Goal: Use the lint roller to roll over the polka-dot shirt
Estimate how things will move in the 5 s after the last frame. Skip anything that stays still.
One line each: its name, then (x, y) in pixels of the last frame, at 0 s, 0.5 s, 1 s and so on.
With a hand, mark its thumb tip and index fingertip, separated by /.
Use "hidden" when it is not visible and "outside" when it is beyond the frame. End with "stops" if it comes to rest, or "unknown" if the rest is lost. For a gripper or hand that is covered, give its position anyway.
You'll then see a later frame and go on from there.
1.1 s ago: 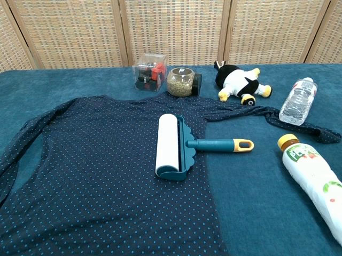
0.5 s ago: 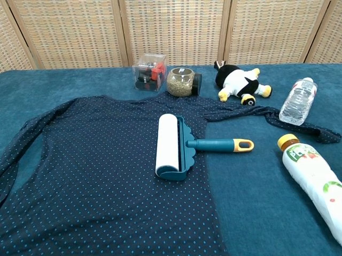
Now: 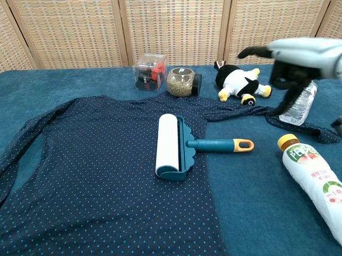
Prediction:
teal lint roller with white roll: (188, 146) (188, 146) (188, 146) (188, 146) (188, 145) (170, 141) (142, 133) (127, 153) (174, 133) (193, 122) (152, 143)
five-fingered robot hand: (268, 114)/(239, 56) (216, 148)/(199, 116) (223, 153)/(210, 130) (222, 157)/(212, 137) (220, 155)/(211, 138) (203, 141)/(193, 127) (175, 123)/(163, 108) (159, 139)/(146, 124) (204, 121)/(191, 110) (222, 111)/(209, 101) (181, 135)/(168, 122)

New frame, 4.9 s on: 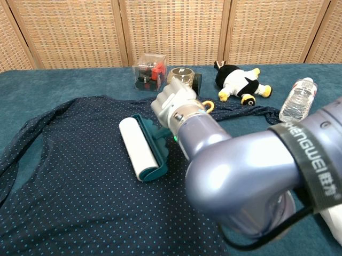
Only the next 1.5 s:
teal lint roller with white roll: (156, 141) (139, 151) (189, 128) (205, 122)
five-fingered robot hand: (184, 133)/(171, 121) (167, 143)/(154, 130) (216, 119)/(203, 109) (233, 115)/(220, 104)

